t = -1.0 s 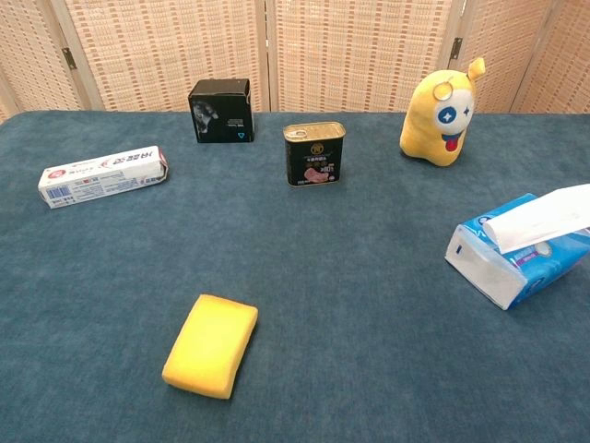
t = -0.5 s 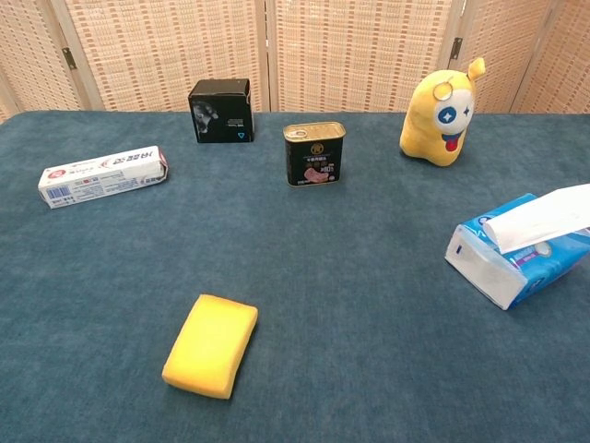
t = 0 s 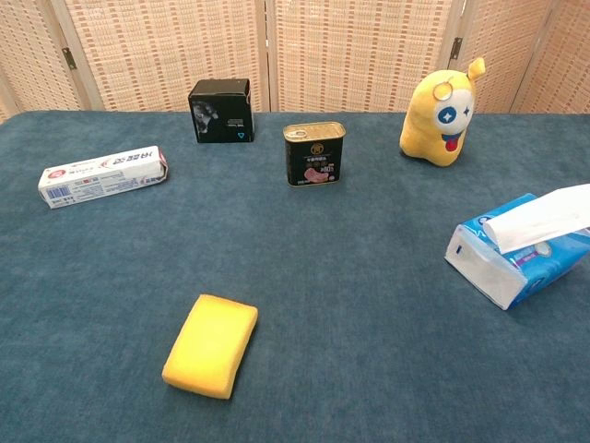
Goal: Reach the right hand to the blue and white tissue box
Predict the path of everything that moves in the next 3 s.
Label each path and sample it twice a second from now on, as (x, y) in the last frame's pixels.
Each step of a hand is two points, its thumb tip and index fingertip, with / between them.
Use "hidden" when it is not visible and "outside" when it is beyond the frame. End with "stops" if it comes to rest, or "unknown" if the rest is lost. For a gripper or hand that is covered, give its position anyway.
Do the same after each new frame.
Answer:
white tissue sheet: (543, 218) (543, 218) (544, 224) (555, 231) (570, 246) (559, 288) (520, 319)
black robot hand with orange thumb: outside (571, 224)/(550, 175) (568, 218)/(564, 199) (571, 209)/(570, 195) outside outside outside

